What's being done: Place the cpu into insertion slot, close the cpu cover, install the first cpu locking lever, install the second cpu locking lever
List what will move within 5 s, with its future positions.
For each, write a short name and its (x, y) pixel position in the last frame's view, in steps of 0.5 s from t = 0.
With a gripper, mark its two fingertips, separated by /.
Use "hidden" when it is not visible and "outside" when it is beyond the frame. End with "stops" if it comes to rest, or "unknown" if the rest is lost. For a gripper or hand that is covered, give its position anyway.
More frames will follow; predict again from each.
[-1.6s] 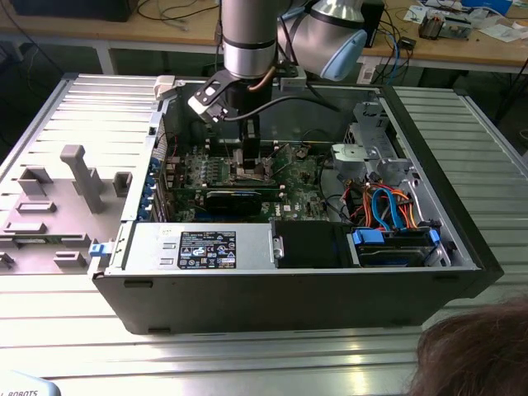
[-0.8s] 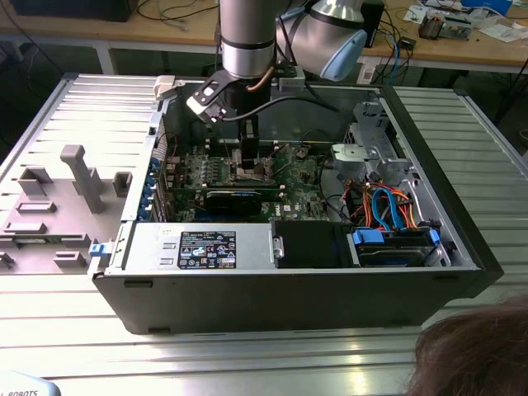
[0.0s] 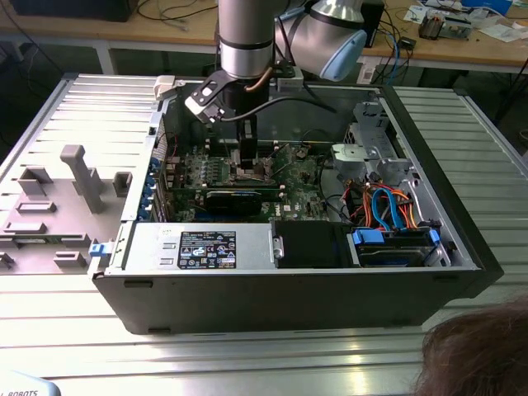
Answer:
small grey plastic tool: (243, 158) (241, 158) (240, 158) (239, 158) (238, 158) (237, 158) (235, 158) (234, 158) (234, 158) (232, 158) (229, 159)
gripper: (247, 172)/(245, 157) (246, 172)/(244, 157) (245, 173)/(243, 157) (243, 173)/(241, 157) (242, 173)/(240, 157) (241, 173)/(239, 157) (239, 173)/(238, 158) (238, 173)/(237, 158) (237, 173)/(235, 158) (236, 173)/(234, 158) (231, 174)/(230, 158)

